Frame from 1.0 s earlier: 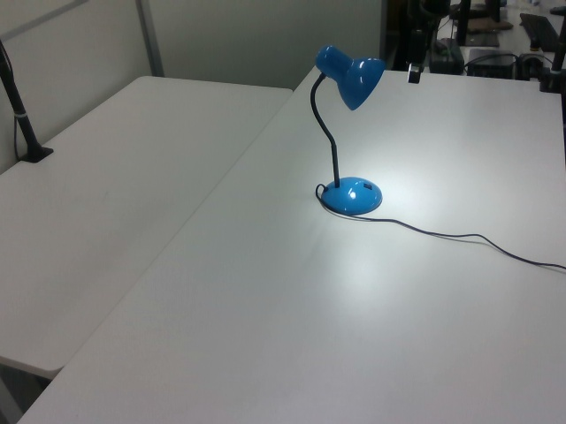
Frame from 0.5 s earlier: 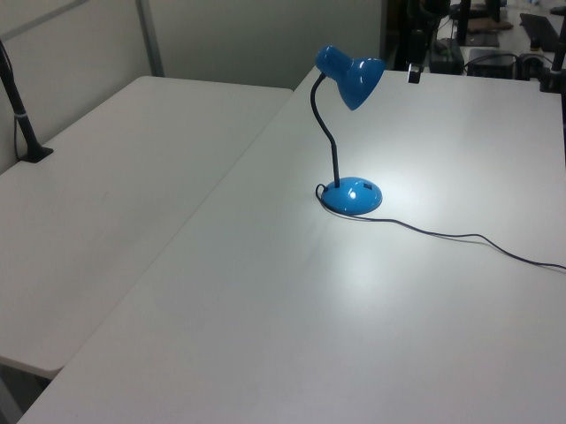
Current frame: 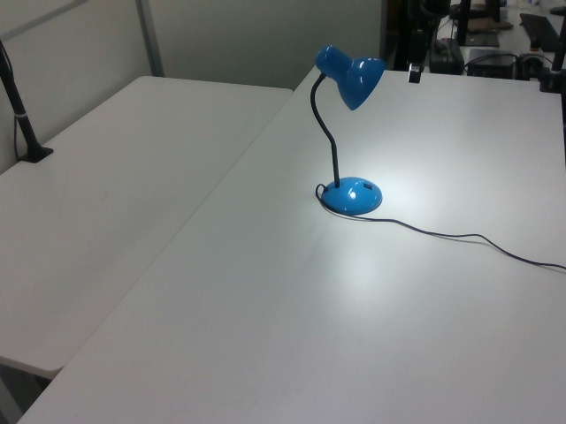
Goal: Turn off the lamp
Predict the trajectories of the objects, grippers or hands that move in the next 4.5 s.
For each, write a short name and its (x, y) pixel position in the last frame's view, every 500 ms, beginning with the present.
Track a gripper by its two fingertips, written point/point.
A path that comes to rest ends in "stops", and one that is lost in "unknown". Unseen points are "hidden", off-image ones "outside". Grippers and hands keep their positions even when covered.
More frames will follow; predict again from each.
gripper: (423, 67)/(414, 83) (430, 77)/(435, 95) (414, 117)/(417, 131) (396, 158)/(396, 159) (378, 175)/(378, 175) (372, 181)/(372, 181) (371, 186)/(371, 186) (380, 192)/(380, 192) (405, 175)/(405, 175) (443, 100)/(443, 113)

